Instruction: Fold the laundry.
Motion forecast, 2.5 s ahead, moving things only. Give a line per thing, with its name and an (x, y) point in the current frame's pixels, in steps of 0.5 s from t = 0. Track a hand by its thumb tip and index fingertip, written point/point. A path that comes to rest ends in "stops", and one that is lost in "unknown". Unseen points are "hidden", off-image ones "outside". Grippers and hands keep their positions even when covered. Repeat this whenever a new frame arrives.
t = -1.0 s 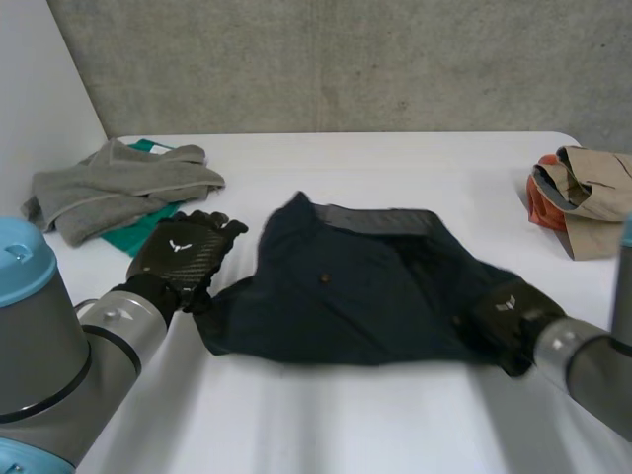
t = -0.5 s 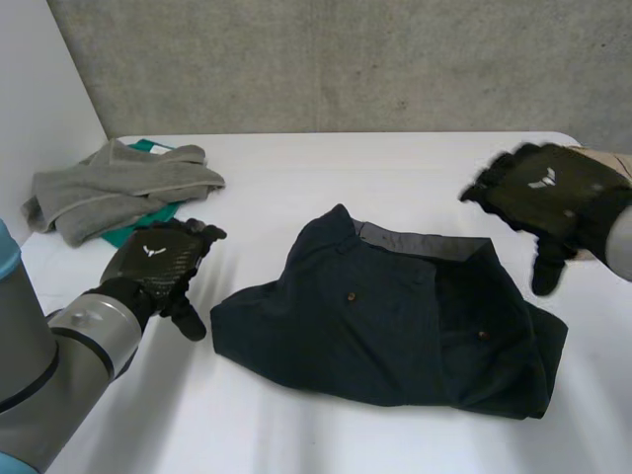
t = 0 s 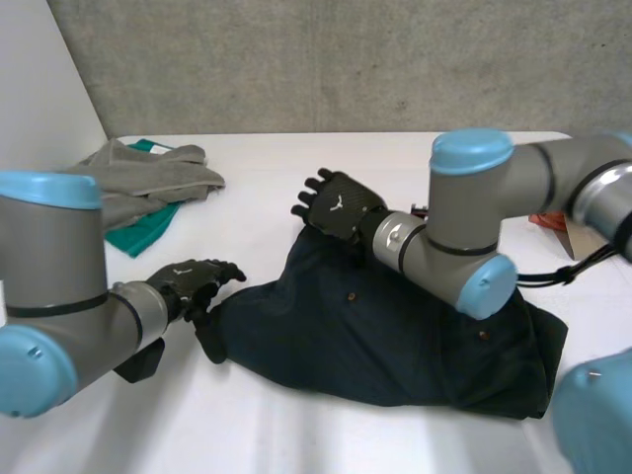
dark navy shorts: (390, 323) (355, 202) (281, 117) (304, 247) (305, 249) (310, 275)
left robot hand: (217, 358)/(244, 277) (202, 190)/(209, 161) (196, 184)/(205, 161) (186, 317)/(201, 291) (186, 328)/(205, 301) (163, 370)/(185, 345)
right robot hand: (354, 260)/(293, 210) (371, 93)/(355, 69) (414, 109)/(400, 89) (423, 302)/(408, 281) (423, 307)/(408, 285) (440, 342)/(415, 320)

